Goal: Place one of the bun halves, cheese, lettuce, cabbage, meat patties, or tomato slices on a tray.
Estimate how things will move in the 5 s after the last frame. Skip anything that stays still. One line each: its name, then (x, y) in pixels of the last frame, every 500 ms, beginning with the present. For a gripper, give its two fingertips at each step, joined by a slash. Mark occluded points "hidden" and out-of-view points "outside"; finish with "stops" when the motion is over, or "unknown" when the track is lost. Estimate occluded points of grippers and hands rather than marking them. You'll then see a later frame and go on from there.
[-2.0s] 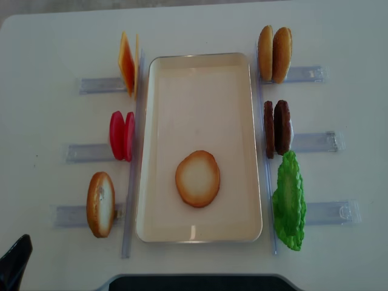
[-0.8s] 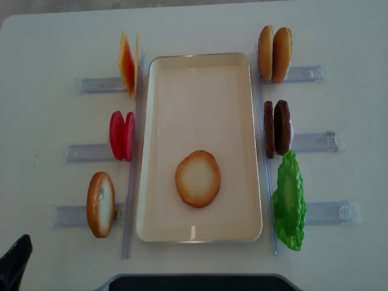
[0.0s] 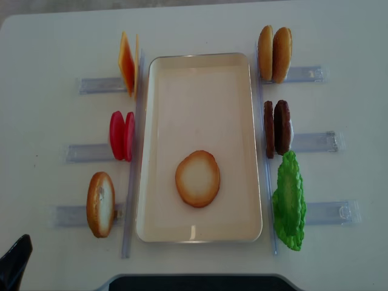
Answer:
green lettuce leaf: (290, 193) (290, 193) (290, 193) (290, 193) (290, 193) (290, 193) (290, 193) (289, 193) (281, 194) (253, 187) (217, 176)
left gripper: (25, 235)/(29, 236) (25, 235)/(29, 236) (25, 235)/(29, 236) (25, 235)/(29, 236) (25, 235)/(29, 236) (25, 235)/(29, 236) (25, 235)/(29, 236) (25, 235)/(29, 236) (25, 235)/(29, 236) (22, 235)/(26, 236) (17, 234)/(22, 235)
right gripper: outside outside outside outside (338, 192)/(330, 178) (298, 194)/(284, 184) (285, 191)/(271, 183) (287, 191)/(272, 185) (280, 188)/(271, 184) (255, 178)/(249, 175) (224, 166)/(217, 162)

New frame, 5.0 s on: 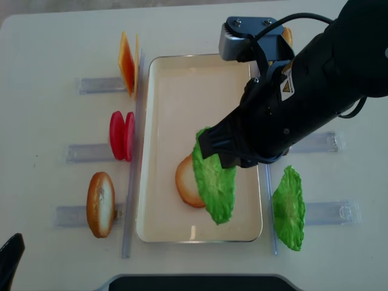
green lettuce leaf: (214, 175) (210, 145) (202, 147) (197, 150) (195, 147) (196, 152) (191, 159) (185, 162) (183, 164) (178, 176) (183, 174)
left gripper: (16, 234)/(21, 235) (12, 233)/(17, 234) (10, 233)/(15, 234) (8, 233)/(13, 234) (6, 232)/(11, 233) (5, 232)/(10, 233) stops
right gripper: (222, 165)/(214, 161) (219, 138)/(215, 133) (208, 143)/(206, 138) (204, 146)/(203, 141) (203, 143)/(202, 138) (202, 148)/(201, 143) (197, 153)/(196, 149) (191, 155)/(190, 151) (189, 157)/(188, 153) (185, 168)/(184, 164) (189, 166)/(187, 161)

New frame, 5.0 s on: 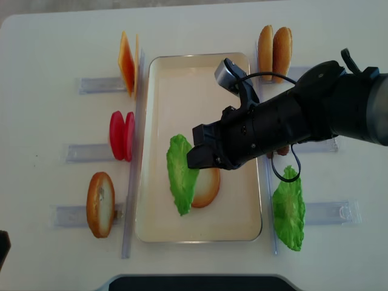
green lettuce leaf: (182, 174) (184, 169) (185, 171) (186, 173) (186, 175) (187, 178) (189, 183) (193, 185) stops
right gripper: (189, 166)/(187, 162) (190, 161)/(189, 157) (191, 163)/(190, 159) (192, 165)/(191, 161) (193, 168)/(193, 163) (192, 171)/(195, 164) (192, 173)/(199, 164) (215, 159)/(228, 161) (264, 133)/(272, 134) (359, 76)/(346, 70) outside

